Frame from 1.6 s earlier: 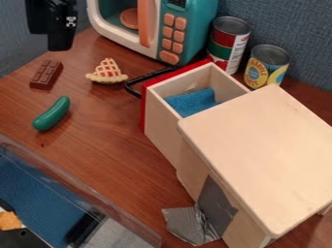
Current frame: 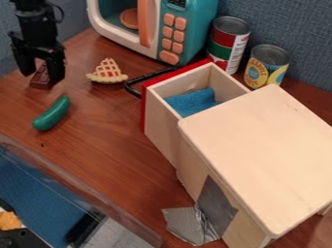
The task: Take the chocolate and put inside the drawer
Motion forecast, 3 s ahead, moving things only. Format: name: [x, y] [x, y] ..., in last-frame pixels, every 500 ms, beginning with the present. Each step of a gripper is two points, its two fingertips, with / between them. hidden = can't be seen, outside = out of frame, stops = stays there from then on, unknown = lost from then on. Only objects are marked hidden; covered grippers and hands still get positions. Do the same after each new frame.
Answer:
brown chocolate bar: [47, 75] [47, 75] [50, 71] [49, 33] [89, 1] [172, 59] [222, 93]
black robot gripper: [27, 75]/[57, 82] [35, 77]/[60, 84] [37, 72]/[58, 80] [31, 36]/[52, 43] outside outside [200, 94]/[227, 103]

